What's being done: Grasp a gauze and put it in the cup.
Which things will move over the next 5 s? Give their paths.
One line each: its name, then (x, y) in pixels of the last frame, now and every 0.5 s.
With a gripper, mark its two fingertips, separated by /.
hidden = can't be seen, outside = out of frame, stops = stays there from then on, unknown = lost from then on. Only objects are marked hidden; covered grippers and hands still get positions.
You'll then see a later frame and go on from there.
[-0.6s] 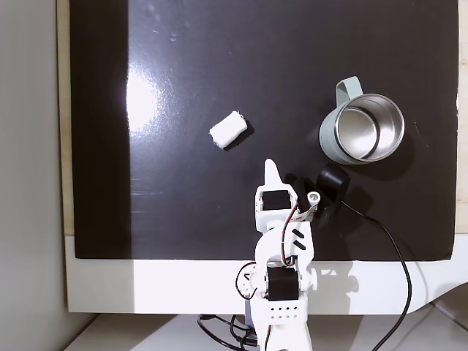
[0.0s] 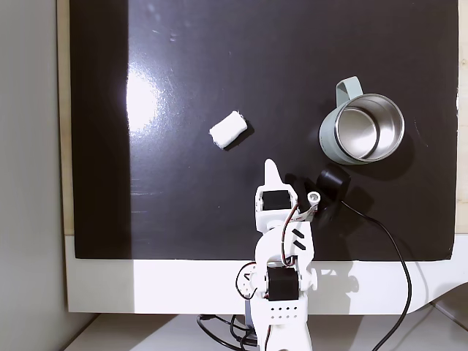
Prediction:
gripper: (273, 162)/(273, 162) (279, 157)/(279, 157) (290, 126)/(290, 126) (297, 141)/(293, 130) (289, 138)/(273, 110) (267, 130)/(250, 105) (248, 138)/(233, 117) (234, 143)/(220, 125) (234, 142)/(231, 138) (235, 136)/(231, 131) (284, 132)/(282, 125)

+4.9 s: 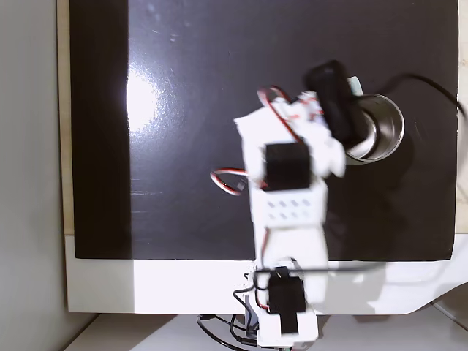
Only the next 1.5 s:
gripper: (272, 132)/(270, 126) (367, 129)/(368, 123) (398, 128)/(400, 121) (396, 129)/(398, 123)

